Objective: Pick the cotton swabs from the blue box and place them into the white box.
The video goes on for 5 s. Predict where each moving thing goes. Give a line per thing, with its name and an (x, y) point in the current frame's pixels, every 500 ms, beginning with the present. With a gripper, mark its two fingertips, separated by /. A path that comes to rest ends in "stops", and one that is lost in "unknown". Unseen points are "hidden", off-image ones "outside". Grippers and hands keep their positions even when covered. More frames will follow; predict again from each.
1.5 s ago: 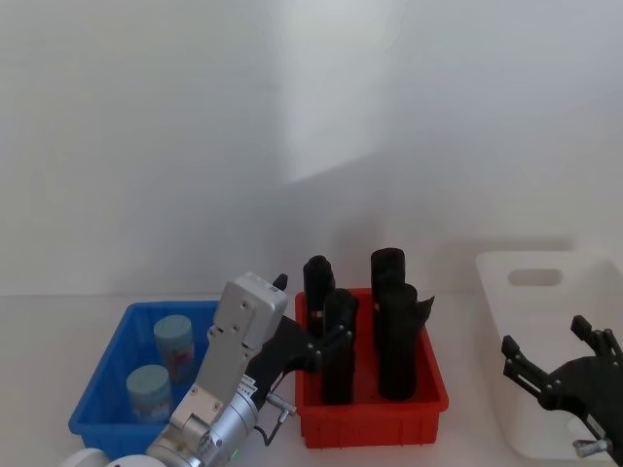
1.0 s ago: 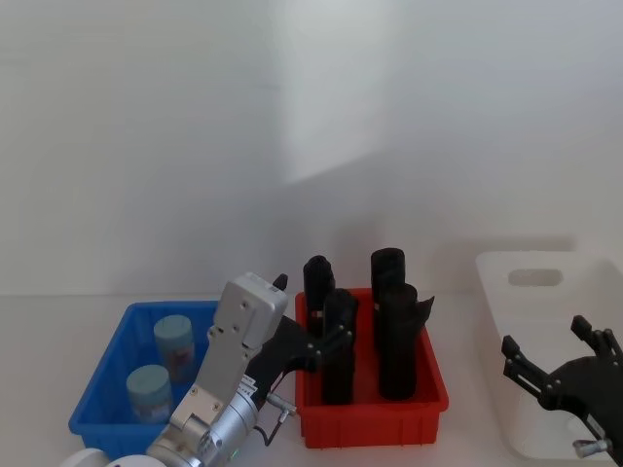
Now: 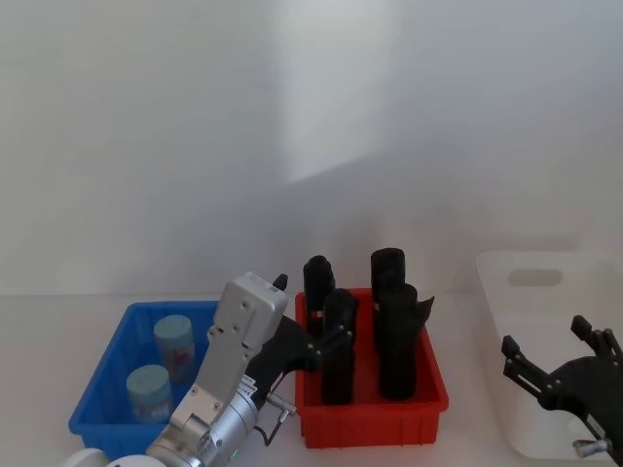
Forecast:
black garbage bag roll: (398, 341) (398, 341) (398, 341) (398, 341) (398, 341) (398, 341) (398, 341) (398, 341) (398, 341) (400, 338) (404, 324)
right gripper: (506, 339)/(576, 318) (505, 338)/(574, 317) (504, 337)/(573, 316) (480, 327)/(545, 308) (436, 327)/(495, 309) (400, 334)/(455, 312) (387, 333)/(439, 310) (380, 325)/(430, 304) (374, 316)/(420, 298) (377, 310)/(416, 294) (381, 302)/(420, 283)

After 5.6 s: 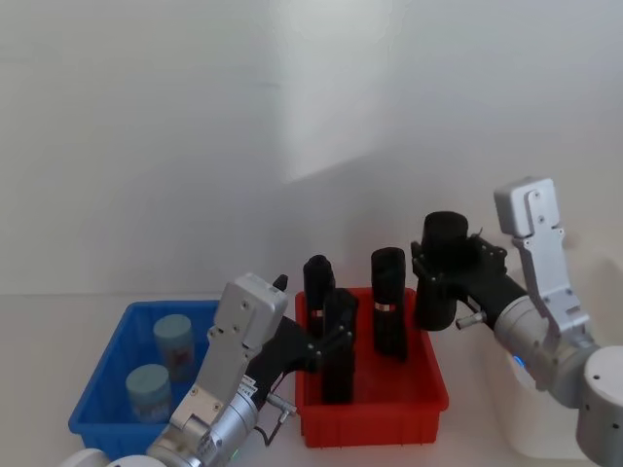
black garbage bag roll: (440, 270) (524, 256) (592, 271) (597, 308) (592, 344) stops
left gripper: (284, 276)/(349, 311) (284, 276)/(349, 311) (284, 276)/(349, 311) (284, 276)/(349, 311) (283, 275)/(348, 310) (271, 268)/(334, 302) (222, 262)/(286, 291) (164, 278)/(228, 304) (135, 306)/(198, 334) (116, 332)/(177, 361) (114, 341)/(175, 371)
right gripper: (414, 243)/(458, 228) (496, 227)/(546, 216) (567, 240)/(617, 230) (576, 269)/(621, 259) (570, 279)/(621, 266) stops

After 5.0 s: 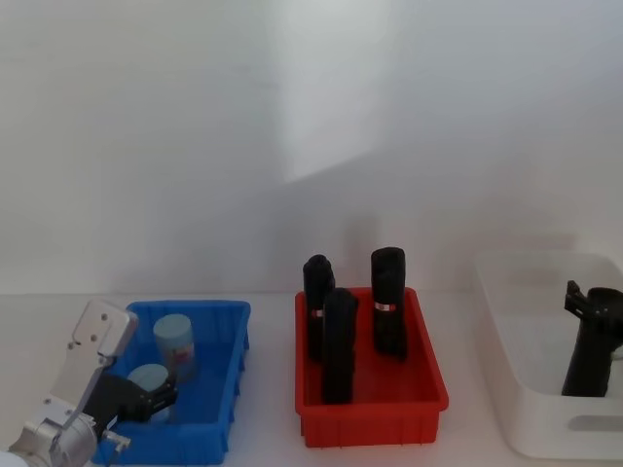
cotton swab jar with blue lid: (150, 394) (151, 394) (155, 393) (158, 392) (160, 391) (166, 375) (175, 324) (207, 281) (272, 271) (311, 268) (341, 253)
left gripper: (114, 341)/(175, 371) (118, 350)/(177, 383) (127, 354)/(184, 383) (136, 363)/(182, 383) (140, 362)/(184, 381) (144, 343)/(189, 363) (151, 285)/(198, 305) (178, 240)/(228, 262) (242, 228)/(291, 253) (283, 219)/(332, 250) (313, 203)/(364, 238)
right gripper: (570, 282)/(621, 270) (570, 282)/(621, 270) (570, 282)/(621, 270) (570, 282)/(621, 270) (570, 282)/(621, 270) (570, 282)/(621, 270) (569, 281)/(621, 268) (562, 277)/(621, 262) (534, 256)/(600, 235) (499, 250)/(563, 222) (445, 274)/(498, 239)

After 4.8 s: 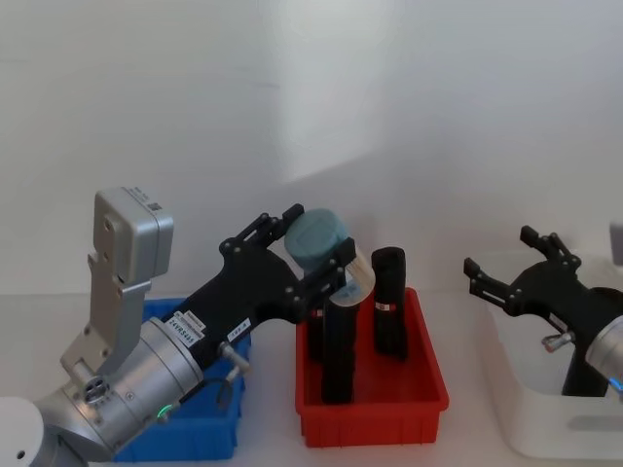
cotton swab jar with blue lid: (329, 257) (359, 246) (374, 243) (379, 248) (384, 257) (387, 263) (389, 268) (388, 268) (388, 268) (388, 266) (396, 266)
left gripper: (301, 207)/(351, 241) (331, 196)/(384, 233) (349, 192)/(401, 230) (355, 198)/(407, 234) (361, 207)/(411, 243) (365, 214)/(414, 250) (369, 220)/(418, 256) (367, 221)/(416, 257) (363, 221)/(417, 259) (359, 220)/(420, 262) (356, 219)/(422, 264)
right gripper: (466, 261)/(524, 229) (413, 295)/(459, 255) (382, 336)/(418, 283) (382, 349)/(412, 290) (378, 344)/(411, 277) (377, 334)/(409, 264) (376, 322)/(407, 250) (375, 311)/(402, 251) (375, 306)/(400, 251) (375, 305)/(400, 252) (382, 302)/(408, 252)

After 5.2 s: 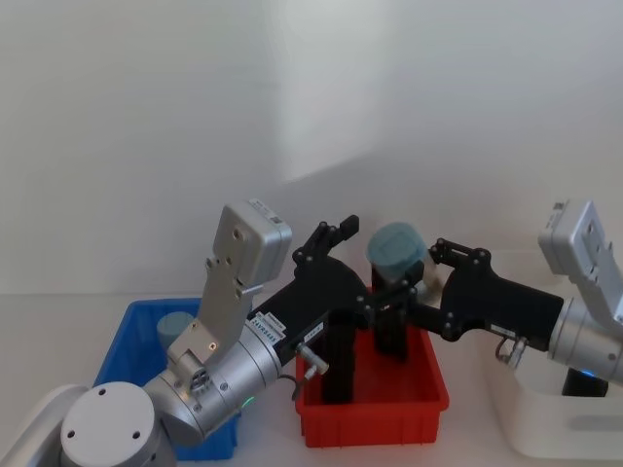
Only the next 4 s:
black garbage bag roll: (593, 348) (593, 348) (593, 348) (593, 348) (583, 347) (570, 345) (577, 345) stops
cotton swab jar with blue lid: (404, 266) (453, 261) (515, 259) (578, 277) (590, 282) (588, 283) (545, 390) stops
right gripper: (389, 300)/(417, 253) (432, 283)/(470, 251) (488, 276)/(534, 248) (550, 288)/(598, 265) (562, 289)/(609, 268) (561, 287)/(607, 266) (546, 283)/(605, 251) (543, 280)/(603, 248) (542, 279)/(602, 247)

